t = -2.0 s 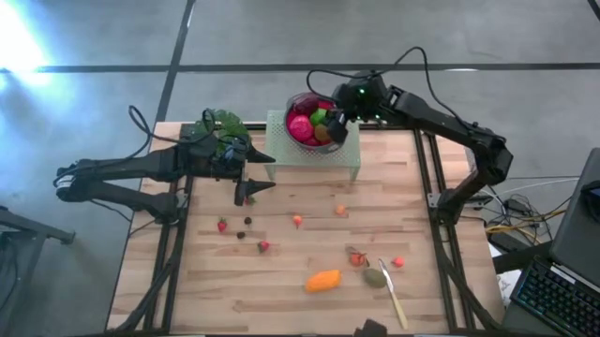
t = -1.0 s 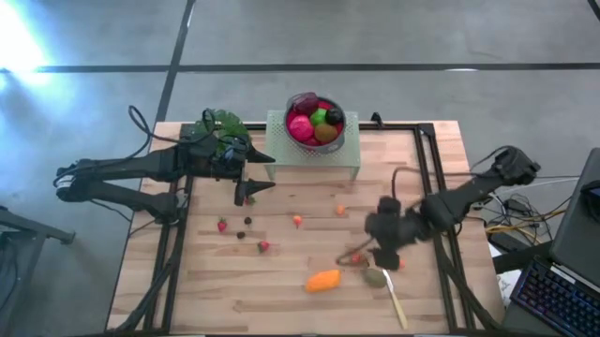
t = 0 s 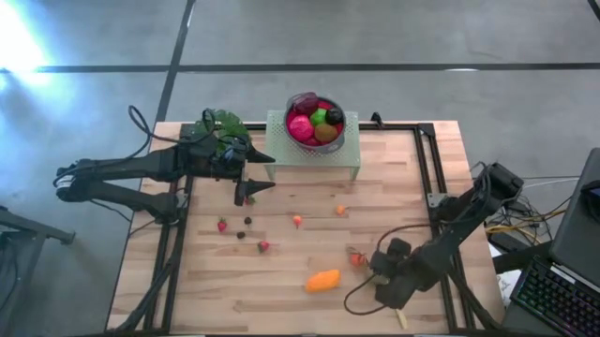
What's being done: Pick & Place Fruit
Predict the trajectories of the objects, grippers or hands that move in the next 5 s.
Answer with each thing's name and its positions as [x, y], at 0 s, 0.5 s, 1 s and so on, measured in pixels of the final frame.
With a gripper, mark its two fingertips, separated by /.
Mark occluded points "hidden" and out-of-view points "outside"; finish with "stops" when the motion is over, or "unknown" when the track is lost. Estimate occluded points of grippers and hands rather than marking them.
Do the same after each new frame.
brown kiwi: [374, 278] hidden hidden hidden hidden hidden [362, 168] [348, 151] [324, 123] [317, 116] [317, 116]
robot's right gripper: [375, 285]/[382, 262] [375, 290]/[382, 267] [373, 290]/[381, 268] [375, 286]/[380, 271] [380, 282]/[384, 269] [376, 258]/[380, 245] [361, 199]/[366, 187] [348, 157]/[354, 145] [324, 135]/[330, 124] [315, 121]/[322, 111] [314, 123]/[324, 110]

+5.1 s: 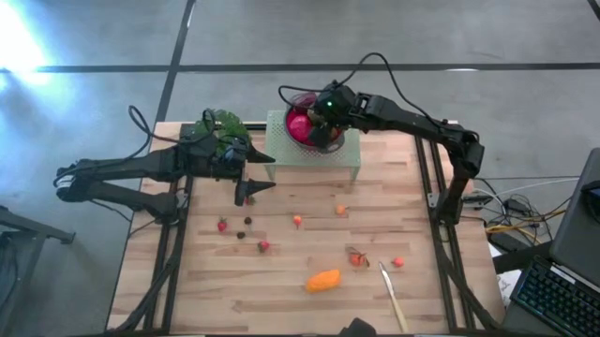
orange cherry: [340, 210] [340, 210] hidden hidden hidden hidden hidden hidden hidden hidden [328, 204]
robot's right gripper: [314, 123]/[324, 110] [317, 127]/[328, 109] [328, 161]/[333, 144] [325, 196]/[327, 182] [306, 213]/[306, 201] [310, 218]/[311, 204] [334, 217]/[338, 203] [336, 213]/[340, 201] [338, 212]/[340, 205] [338, 212]/[340, 206] [328, 214]/[329, 207]

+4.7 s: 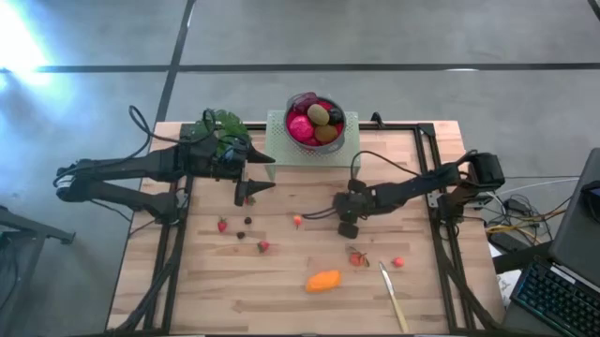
orange cherry: hidden [325, 194] [312, 148] [310, 133] [311, 140] stops
robot's right gripper: [338, 213]/[339, 208] [323, 203]/[323, 197] [308, 147]/[310, 141] [308, 137]/[310, 131] [308, 137]/[313, 128] [312, 139]/[318, 127] [338, 181]/[341, 172] [363, 227]/[365, 219] [393, 259]/[397, 248] [396, 269]/[402, 256] [398, 269]/[404, 254]

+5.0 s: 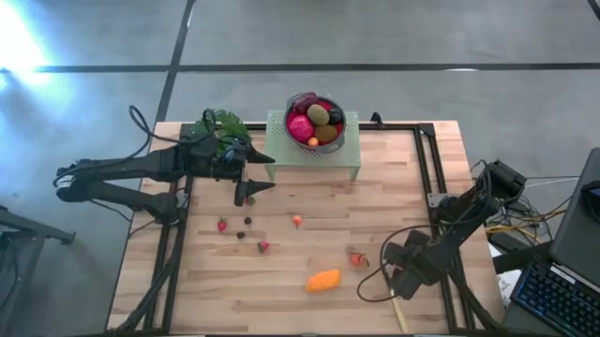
red cherry: hidden hidden hidden hidden [365, 235] [333, 172] [314, 139] [311, 136] [313, 135] [310, 137] [307, 140]
robot's right gripper: [398, 269]/[404, 254] [394, 269]/[399, 257] [393, 266]/[395, 259] [391, 265]/[393, 258] [361, 240]/[362, 233] [325, 171]/[327, 164] [310, 141]/[313, 134] [309, 139]/[313, 131] [311, 138]/[317, 127] [311, 140]/[317, 127] [319, 131]/[324, 121]

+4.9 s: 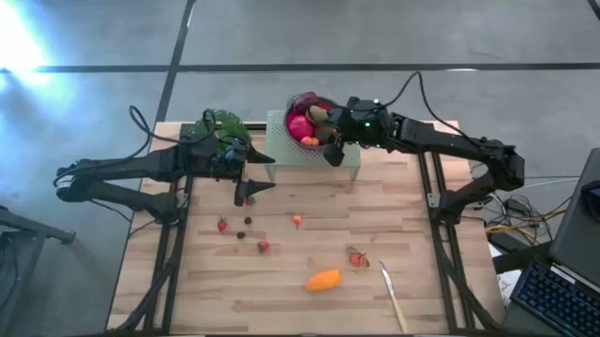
robot's left gripper: [275, 162]/[275, 183] [275, 162]/[275, 183] [275, 162]/[275, 183] [275, 162]/[275, 183] [276, 162]/[277, 183] [268, 166]/[271, 187] [245, 183]/[252, 201] [245, 193]/[249, 211] [247, 188]/[252, 205] [247, 192]/[252, 210] [249, 196]/[252, 209]
robot's right gripper: [317, 132]/[322, 122] [342, 137]/[345, 130] [373, 153]/[374, 150] [386, 174]/[386, 174] [396, 183]/[396, 183] stops

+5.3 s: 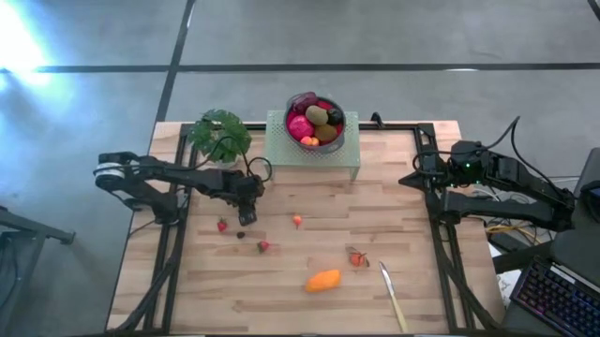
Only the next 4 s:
red strawberry: hidden hidden [277, 167] [297, 147] [305, 140] [313, 133] stops
robot's left gripper: [249, 198]/[252, 206] [251, 193]/[253, 201] [281, 159]/[284, 169] [305, 129]/[308, 138] [315, 127]/[317, 136] [315, 128]/[316, 137] [313, 127]/[314, 138] [308, 118]/[312, 131] [291, 117]/[295, 131]

